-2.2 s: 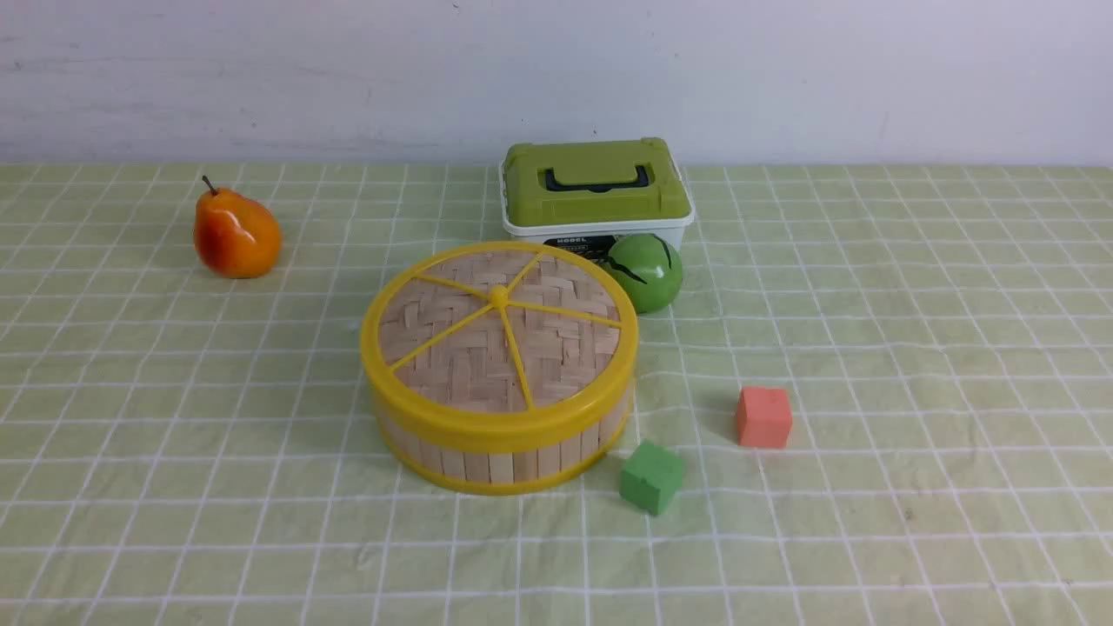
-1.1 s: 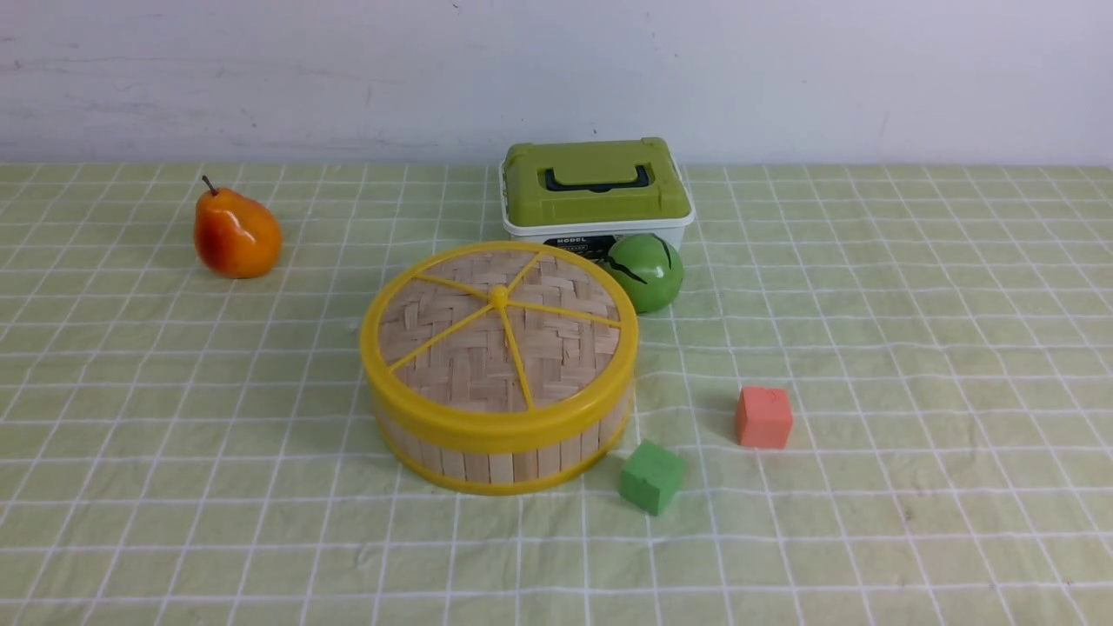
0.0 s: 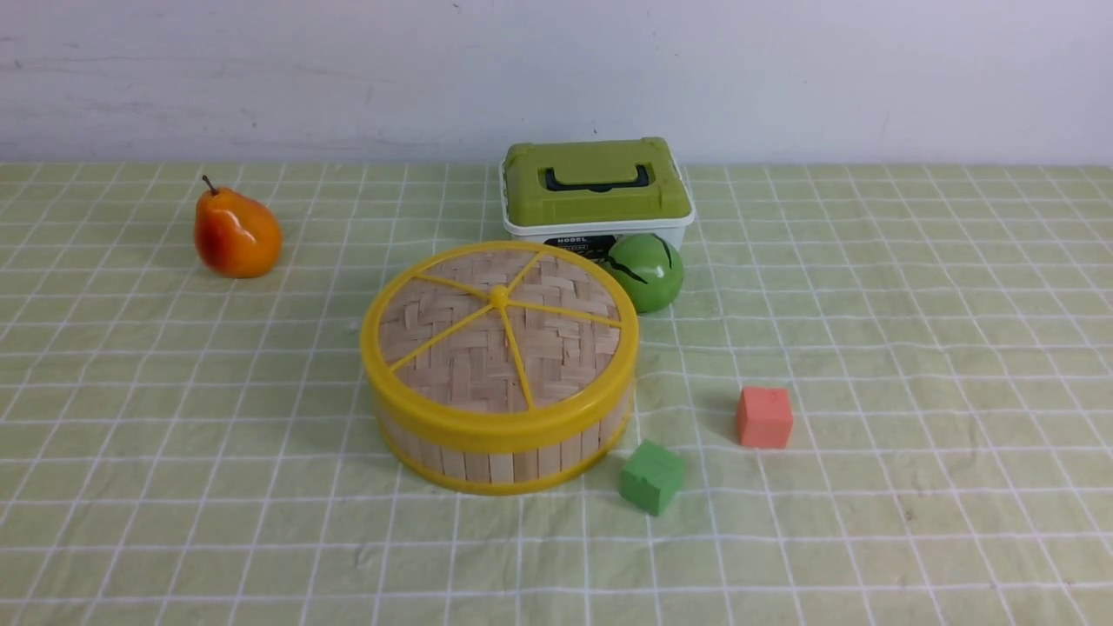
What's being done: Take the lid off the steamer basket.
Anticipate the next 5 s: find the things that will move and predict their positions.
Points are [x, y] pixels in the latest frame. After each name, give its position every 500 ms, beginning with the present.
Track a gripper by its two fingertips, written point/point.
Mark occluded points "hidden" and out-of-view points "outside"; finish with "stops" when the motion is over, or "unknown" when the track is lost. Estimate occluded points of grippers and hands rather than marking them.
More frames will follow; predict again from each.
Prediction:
round woven bamboo steamer lid with yellow rim: [499, 341] [499, 341] [499, 341] [499, 341] [499, 341] [499, 341] [497, 337] [462, 266] [280, 163] [154, 314] [205, 396]
robot's left gripper: outside outside [236, 208]/[236, 208] [411, 242]/[411, 242] [498, 248]/[536, 258] [482, 278]/[511, 288] [491, 292]/[508, 298] [476, 239]/[491, 243] outside [152, 295]/[169, 292] [180, 357]/[213, 348]

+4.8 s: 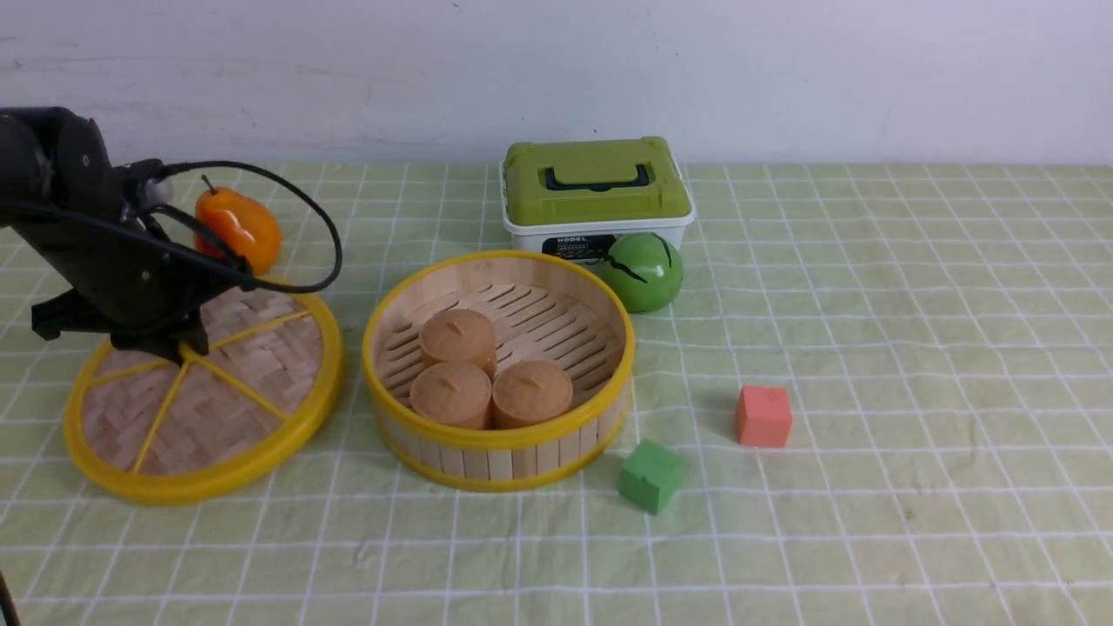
robot's left gripper: [183, 350]/[199, 346] [146, 255]/[169, 249] outside outside [64, 468]/[64, 468] outside outside stops

